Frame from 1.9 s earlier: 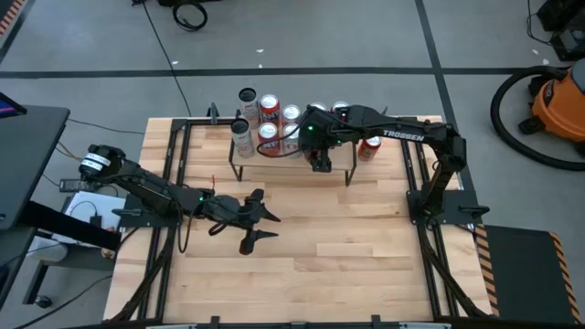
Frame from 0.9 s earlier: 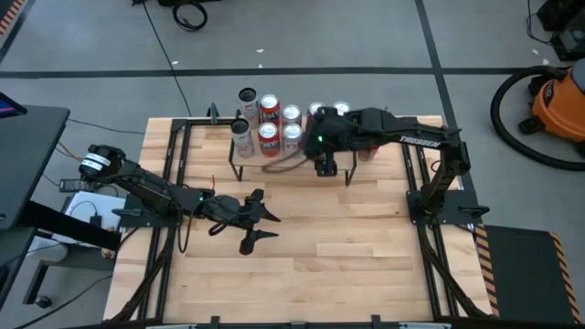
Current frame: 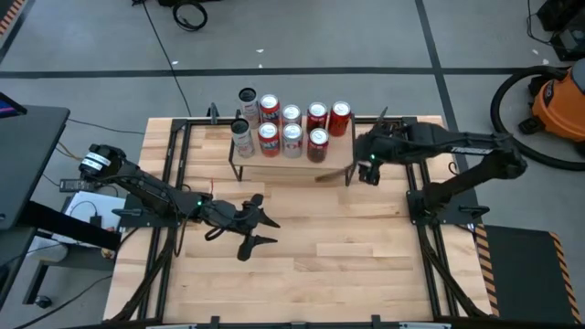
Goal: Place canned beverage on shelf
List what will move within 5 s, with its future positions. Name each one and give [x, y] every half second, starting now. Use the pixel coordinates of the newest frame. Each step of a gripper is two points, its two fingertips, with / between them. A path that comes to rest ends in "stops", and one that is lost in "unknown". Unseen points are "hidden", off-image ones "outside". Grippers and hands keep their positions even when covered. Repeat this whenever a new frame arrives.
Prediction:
bright red soda can: hidden [368, 149] [368, 149] [368, 149] [368, 149] [368, 151] [368, 159] [351, 187] [335, 211] [325, 226] hidden
robot's left gripper: [280, 228]/[277, 241] [280, 228]/[277, 241] [280, 227]/[278, 240] [279, 228]/[277, 241] [279, 230]/[276, 243] [279, 230]/[276, 243] [279, 230]/[276, 243] [279, 229]/[277, 242] [280, 229]/[277, 242] [279, 229]/[277, 242] [286, 205]/[289, 217]
robot's right gripper: [357, 165]/[364, 141] [364, 144]/[375, 125] [363, 146]/[372, 128] [365, 144]/[375, 128] [366, 153]/[375, 139] [367, 156]/[376, 142] [372, 160]/[382, 146] [359, 190]/[366, 173] [340, 221]/[340, 201] [327, 233]/[320, 214] [318, 230]/[312, 209]

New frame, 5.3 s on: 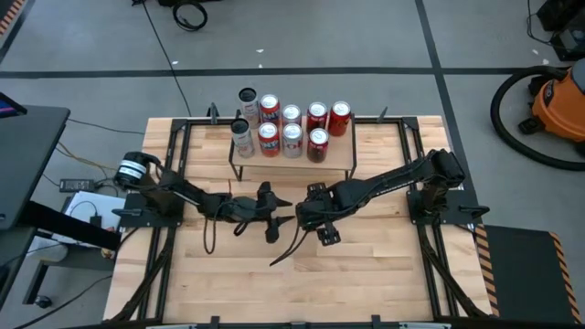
robot's left gripper: [292, 205]/[294, 216] [300, 195]/[304, 204] [303, 206]/[307, 217] [301, 213]/[304, 223] [299, 203]/[304, 214] [302, 213]/[305, 225] [298, 205]/[302, 216] [299, 201]/[303, 211] [300, 211]/[303, 222] [298, 215]/[300, 226] [298, 214]/[300, 225]
robot's right gripper: [318, 231]/[312, 208] [325, 229]/[321, 207] [328, 220]/[326, 198] [331, 218]/[331, 196] [326, 231]/[326, 209] [323, 214]/[323, 193] [328, 223]/[328, 201] [322, 227]/[322, 204] [327, 212]/[327, 191] [322, 229]/[318, 207] [312, 227]/[309, 204]

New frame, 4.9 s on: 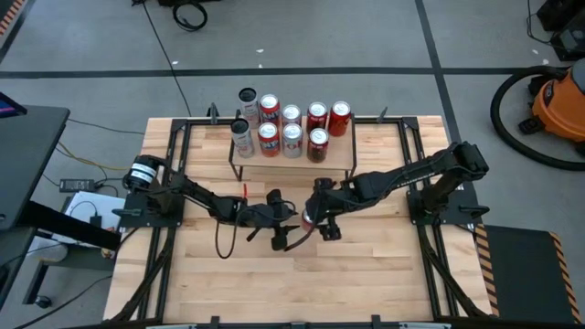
bright red soda can: [311, 219] hidden hidden hidden [340, 161] [338, 149] [337, 144] stops
robot's left gripper: [297, 215]/[299, 226] [298, 214]/[300, 225] [297, 214]/[299, 225] [297, 214]/[299, 225] [298, 211]/[300, 222] [297, 212]/[299, 224] [297, 213]/[299, 224] [297, 213]/[299, 224] [297, 215]/[298, 227] [287, 221]/[287, 235] [258, 205]/[259, 212]
robot's right gripper: [314, 227]/[311, 203] [309, 233]/[305, 210] [308, 229]/[306, 211] [323, 205]/[322, 185] [333, 169]/[335, 149] [332, 153]/[333, 135] [330, 151]/[331, 133] [334, 152]/[336, 131] [335, 144]/[339, 120] [343, 159]/[349, 134] [356, 167]/[362, 142]

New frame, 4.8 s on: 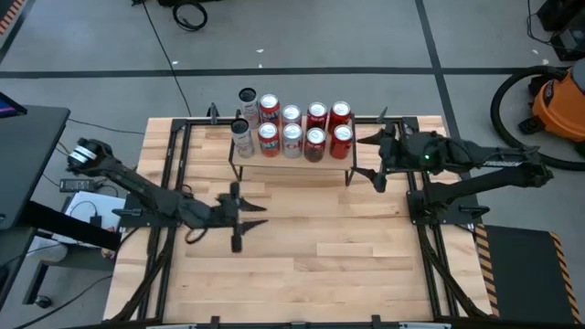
robot's left gripper: [270, 212]/[270, 222] [245, 200]/[245, 204] [231, 195]/[231, 195] [234, 201]/[234, 201] [233, 196]/[233, 196] stops
robot's right gripper: [349, 167]/[355, 141] [367, 165]/[375, 142] [372, 160]/[379, 140] [369, 168]/[374, 149] [373, 161]/[379, 145] stops

